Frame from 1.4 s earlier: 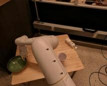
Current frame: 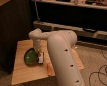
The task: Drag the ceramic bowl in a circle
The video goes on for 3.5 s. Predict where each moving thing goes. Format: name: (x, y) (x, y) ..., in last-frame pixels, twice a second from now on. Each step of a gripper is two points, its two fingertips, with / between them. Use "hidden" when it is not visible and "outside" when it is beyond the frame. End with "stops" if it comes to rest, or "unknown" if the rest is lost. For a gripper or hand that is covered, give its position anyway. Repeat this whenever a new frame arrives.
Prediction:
green ceramic bowl: (31, 56) (27, 61) (24, 66) (23, 62) (22, 57) (26, 58) (30, 59) (32, 62)
black and white snack packet: (41, 58) (41, 58) (42, 58) (42, 58) (42, 58) (43, 59) (43, 59) (44, 60)
robot's right gripper: (39, 54)/(39, 53) (36, 60)/(36, 60) (31, 62)/(32, 62) (28, 58)/(29, 58) (29, 54)/(30, 54) (35, 52)/(35, 52) (40, 55)/(41, 54) (39, 60)/(40, 60)

